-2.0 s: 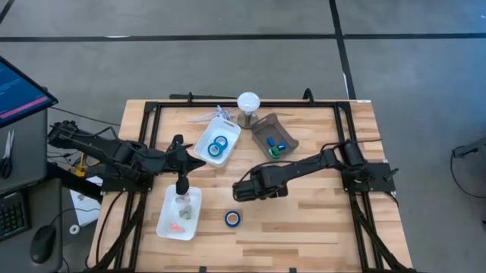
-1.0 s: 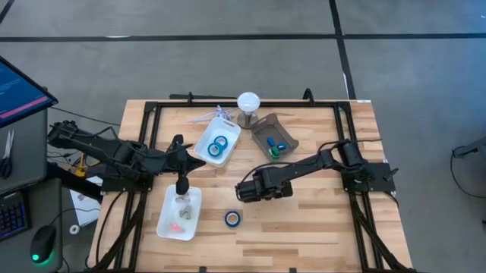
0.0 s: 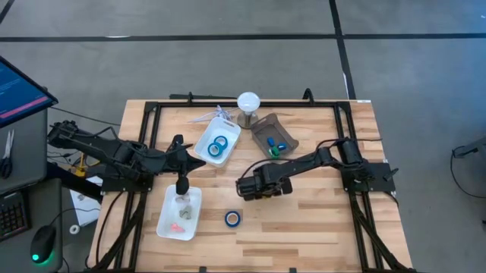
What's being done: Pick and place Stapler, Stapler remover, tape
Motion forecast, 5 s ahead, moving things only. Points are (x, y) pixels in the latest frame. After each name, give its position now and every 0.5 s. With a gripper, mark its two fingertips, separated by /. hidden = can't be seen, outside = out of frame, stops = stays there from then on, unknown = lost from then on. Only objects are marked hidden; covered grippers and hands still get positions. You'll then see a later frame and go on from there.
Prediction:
small yellow stapler: (267, 196) hidden hidden hidden hidden hidden hidden hidden hidden hidden (261, 135)
robot's right gripper: (262, 195)/(270, 193) (264, 197)/(268, 196) (265, 194)/(268, 194) (267, 179)/(270, 178) (266, 151)/(269, 149) (268, 132)/(271, 130) (267, 130)/(270, 128) (265, 132)/(272, 127) (262, 159)/(267, 153) (236, 192)/(240, 188) (239, 194)/(245, 189)

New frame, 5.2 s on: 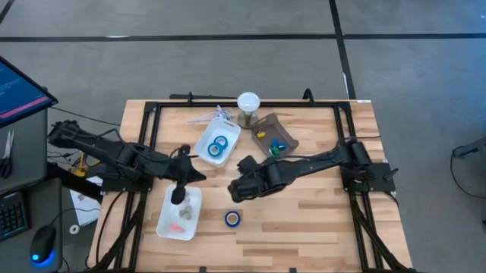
dark blue tape roll: (232, 219) (232, 219) (232, 219) (232, 219) (232, 219) (233, 216) hidden hidden hidden hidden (218, 143)
robot's left gripper: (206, 177)/(206, 177) (228, 190)/(228, 190) (229, 202)/(229, 202) (231, 208)/(232, 213) (230, 211)/(231, 217) (233, 211)/(233, 212) (238, 165)/(238, 165) (217, 134)/(217, 135) (215, 136)/(216, 137) (215, 133)/(219, 138) (226, 124)/(229, 128)
robot's right gripper: (243, 179)/(249, 175) (276, 156)/(276, 156) (303, 149)/(303, 149) (315, 142)/(315, 142) (319, 137)/(319, 137) (320, 135)/(320, 135) (321, 134)/(321, 134) (321, 134)/(321, 134) (321, 134)/(321, 134) (321, 134)/(321, 134) (324, 131)/(324, 131)

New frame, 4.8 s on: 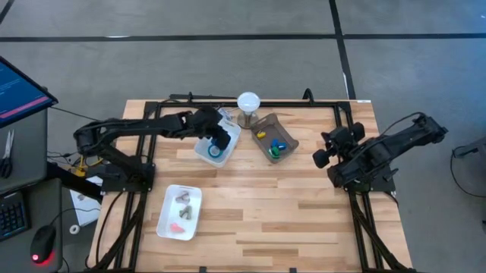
robot's left gripper: (222, 129)/(227, 133) (226, 133)/(227, 136) (213, 146)/(213, 146) (217, 152)/(217, 152) (215, 147)/(215, 147) (192, 137)/(192, 137) (174, 137)/(174, 137) (170, 140)/(170, 140) (171, 139)/(171, 139) (175, 142)/(175, 142) (181, 148)/(181, 148)
robot's right gripper: (322, 133)/(322, 133) (321, 136)/(321, 136) (326, 148)/(326, 148) (307, 161)/(307, 161) (296, 144)/(296, 144) (307, 140)/(307, 140) (313, 134)/(313, 134) (321, 134)/(321, 134) (335, 135)/(335, 135) (320, 145)/(320, 145) (308, 157)/(308, 157)

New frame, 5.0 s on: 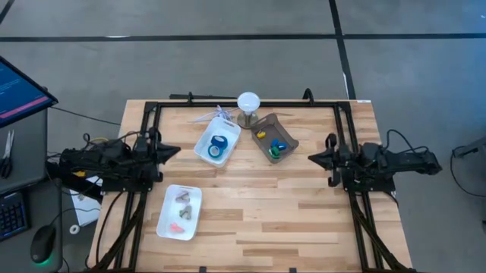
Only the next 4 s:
robot's left gripper: (181, 148)/(181, 148) (183, 152)/(183, 152) (190, 156)/(190, 156) (192, 161)/(192, 161) (194, 163)/(194, 163) stops

